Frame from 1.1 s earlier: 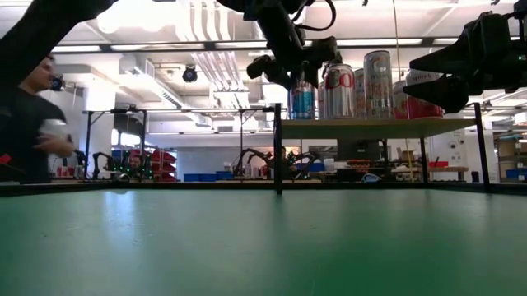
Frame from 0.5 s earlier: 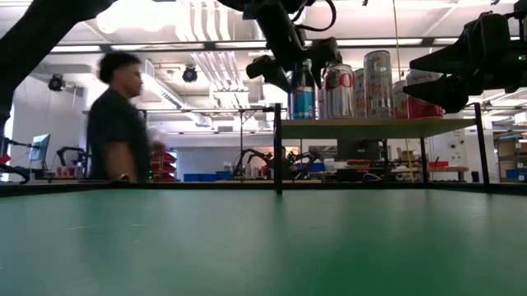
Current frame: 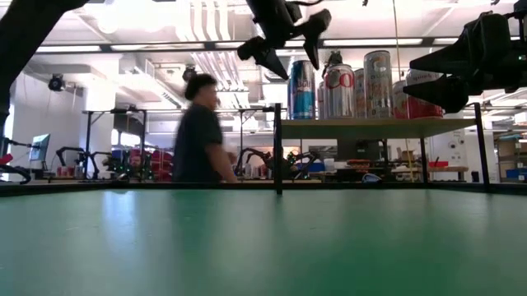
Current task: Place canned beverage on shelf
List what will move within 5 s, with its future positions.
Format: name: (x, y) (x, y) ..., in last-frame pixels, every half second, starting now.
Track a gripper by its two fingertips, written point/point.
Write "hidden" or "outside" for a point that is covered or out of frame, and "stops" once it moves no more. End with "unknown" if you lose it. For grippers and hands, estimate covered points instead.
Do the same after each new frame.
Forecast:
robot's left gripper: (289, 79)/(317, 70) (256, 58)/(284, 48) (211, 63)/(236, 50) (166, 89)/(187, 70) (172, 85)/(182, 68) (175, 86)/(182, 70) (156, 91)/(158, 71) (147, 86)/(148, 73) (142, 82)/(142, 67) (143, 85)/(143, 70) (144, 89)/(145, 76)

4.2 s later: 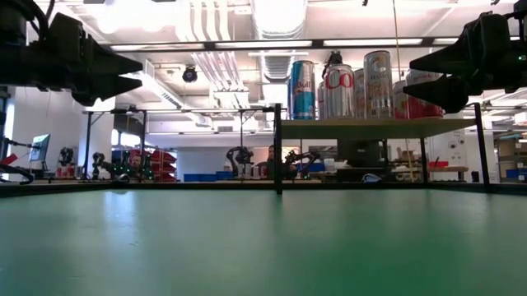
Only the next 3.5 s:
robot's left gripper: (142, 83)/(142, 67) (144, 87)/(144, 73) (145, 90)/(145, 77) (146, 93)/(146, 80) (146, 95)/(147, 83) stops

